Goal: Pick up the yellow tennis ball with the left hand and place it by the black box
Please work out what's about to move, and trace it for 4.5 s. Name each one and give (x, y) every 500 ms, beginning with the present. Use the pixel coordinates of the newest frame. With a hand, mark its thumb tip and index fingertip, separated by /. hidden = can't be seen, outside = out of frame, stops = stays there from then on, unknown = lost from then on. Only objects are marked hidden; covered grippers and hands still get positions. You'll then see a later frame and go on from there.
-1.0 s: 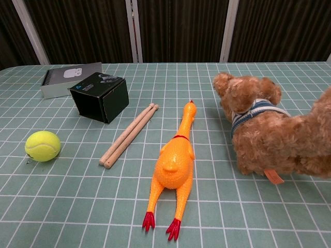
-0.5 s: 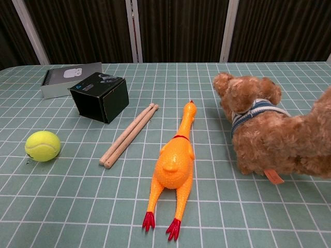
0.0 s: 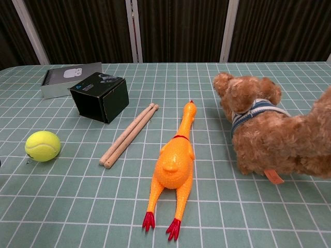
yellow tennis ball: (42, 146) (42, 146) (55, 136) (64, 128) (70, 121) (78, 113) (89, 108) (96, 104) stops
left robot hand: outside (12, 162)/(24, 173) (32, 153)/(43, 161) (47, 143)/(59, 150) (54, 134)/(65, 136) (63, 131)/(73, 132) (70, 123)/(81, 122) (71, 124)/(88, 113) (63, 137)/(90, 111) outside

